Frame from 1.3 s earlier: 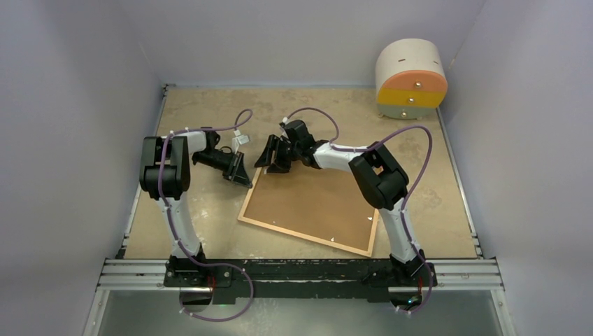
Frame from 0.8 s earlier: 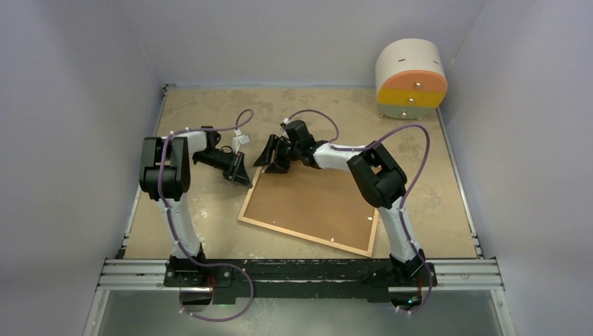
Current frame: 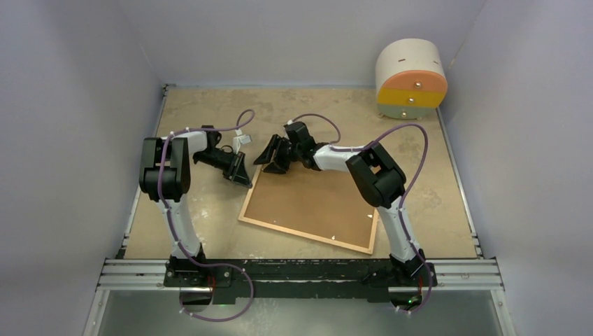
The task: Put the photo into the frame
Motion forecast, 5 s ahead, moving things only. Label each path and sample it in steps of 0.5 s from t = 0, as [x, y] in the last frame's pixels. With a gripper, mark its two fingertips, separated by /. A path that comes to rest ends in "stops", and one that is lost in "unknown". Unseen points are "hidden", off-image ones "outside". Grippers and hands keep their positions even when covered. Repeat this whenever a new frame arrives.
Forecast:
wooden picture frame with photo: [317, 192] [317, 191] [317, 191] [317, 191] [317, 191] [315, 197] [308, 189] [302, 186] [299, 177] [296, 173] [284, 166]
robot's left gripper: [252, 184]/[253, 185] [251, 183]/[253, 184] [233, 163]/[242, 173] [227, 168]/[237, 181] [222, 169]/[233, 185] [221, 165]/[227, 195] [230, 169]/[226, 196] [244, 164]/[241, 174] [241, 157]/[240, 164] [241, 156]/[240, 163] [239, 126]/[243, 157]
robot's right gripper: [255, 164]/[263, 170] [255, 167]/[267, 173] [282, 215]/[293, 207] [288, 232]/[295, 224] [291, 233]/[295, 228] [279, 219]/[280, 218] [265, 196]/[265, 195] [259, 193]/[259, 192] [262, 191]/[283, 170] [279, 191]/[292, 172] [277, 167]/[281, 162]

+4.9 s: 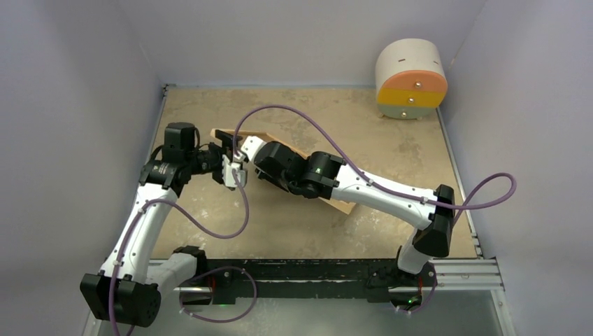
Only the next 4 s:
wooden picture frame with photo: [293, 166] [260, 166] [289, 149] [293, 164] [293, 172] [294, 176] stops
robot's left gripper: [242, 138]/[242, 166] [194, 89]/[220, 114] [183, 102]/[208, 119] [196, 141]/[215, 156] [202, 156]/[221, 169] [205, 160]/[224, 173] [207, 156]/[229, 164] [206, 152]/[232, 158] [209, 151]/[235, 160]
robot's right gripper: [280, 174]/[284, 168] [250, 141]/[255, 137] [307, 126]/[311, 127] [327, 159]/[331, 161] [327, 168]/[332, 171] [328, 169]/[342, 176] [374, 152]/[397, 162] [394, 154]/[418, 166] [382, 153]/[407, 160]

